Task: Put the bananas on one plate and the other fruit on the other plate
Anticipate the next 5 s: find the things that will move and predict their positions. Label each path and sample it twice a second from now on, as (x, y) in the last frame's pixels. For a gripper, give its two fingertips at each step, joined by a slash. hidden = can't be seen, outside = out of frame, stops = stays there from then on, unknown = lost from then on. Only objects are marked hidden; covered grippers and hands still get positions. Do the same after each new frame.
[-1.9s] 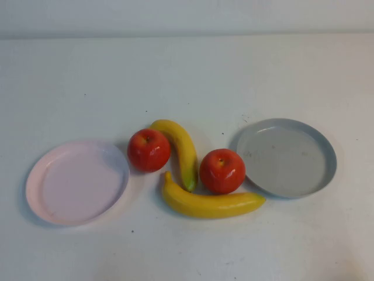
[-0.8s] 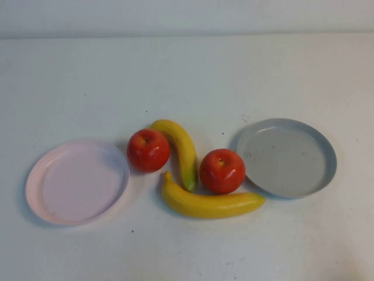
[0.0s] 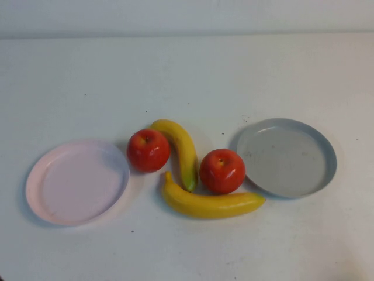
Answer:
red apple: (148, 150) (148, 150) (148, 150) (148, 150) (148, 148) (147, 146) (130, 135) (73, 158) (40, 180) (45, 188) (45, 187)
robot's left gripper: outside (15, 195)/(15, 195) (109, 137)/(110, 138) (126, 129)/(154, 148) (136, 128)/(159, 151) (137, 129)/(159, 152) (127, 131)/(148, 150) (63, 129)/(93, 148) (18, 167)/(51, 175) (26, 156)/(64, 162) (145, 132)/(174, 153)

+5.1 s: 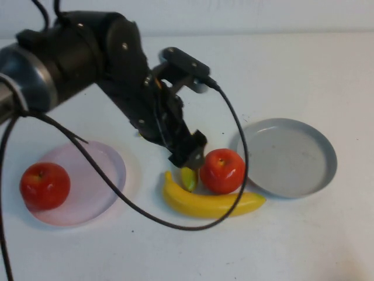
red apple: (45, 186) (43, 190) (43, 189) (43, 189) (41, 190) (37, 192) (32, 194) stops
red apple: (222, 171) (222, 171) (222, 171) (221, 169) (196, 168) (138, 168) (79, 168) (89, 176) (88, 174) stops
pink plate: (74, 184) (74, 184) (74, 184) (74, 184) (73, 184) (70, 186) (67, 187) stops
robot's left gripper: (168, 138)/(195, 163) (212, 137)/(235, 169) (217, 140)/(240, 170) (213, 147)/(234, 177) (207, 149)/(225, 176) (106, 117)/(134, 135) (65, 152)/(95, 163) (62, 146)/(97, 158) (37, 116)/(37, 116) outside outside

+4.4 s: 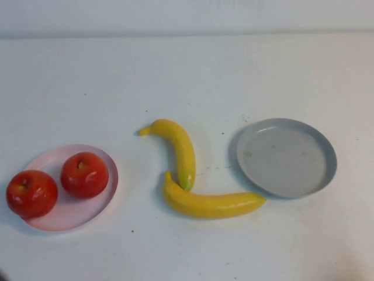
robot's left gripper: outside outside (9, 196)/(9, 196) outside outside stops
robot's right gripper: outside outside outside outside outside outside outside outside outside outside (326, 221)/(326, 221)

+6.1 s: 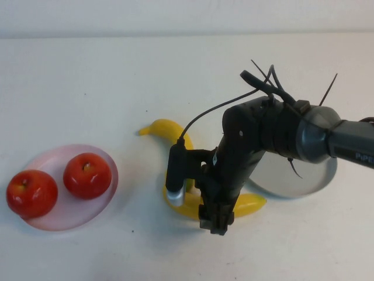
yellow banana: (210, 203) (245, 170) (280, 137) (297, 161) stops
yellow banana: (178, 148) (178, 148) (178, 148) (178, 148) (178, 148) (178, 148) (179, 149) (182, 150) (234, 128) (264, 147) (266, 156)
robot's right gripper: (205, 225)/(207, 201) (194, 214)/(195, 196) (260, 140)/(276, 132) (281, 162)/(297, 159) (276, 160)/(301, 157) (206, 111)/(230, 99) (164, 142)/(184, 130) (174, 149)/(187, 141) (226, 126)/(243, 121) (258, 146)/(275, 142) (257, 146)/(280, 141)

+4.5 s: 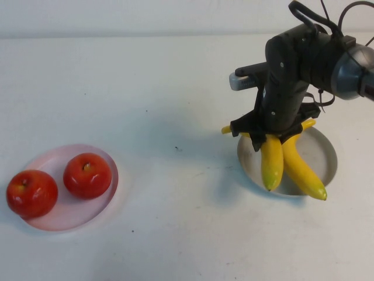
yellow banana: (264, 147) (266, 156) (267, 159) stops
robot's right gripper: (258, 146)/(275, 142) (257, 146)/(280, 141) (269, 128)/(271, 127) (331, 167)/(331, 167) (321, 170)/(321, 170) outside outside outside stops

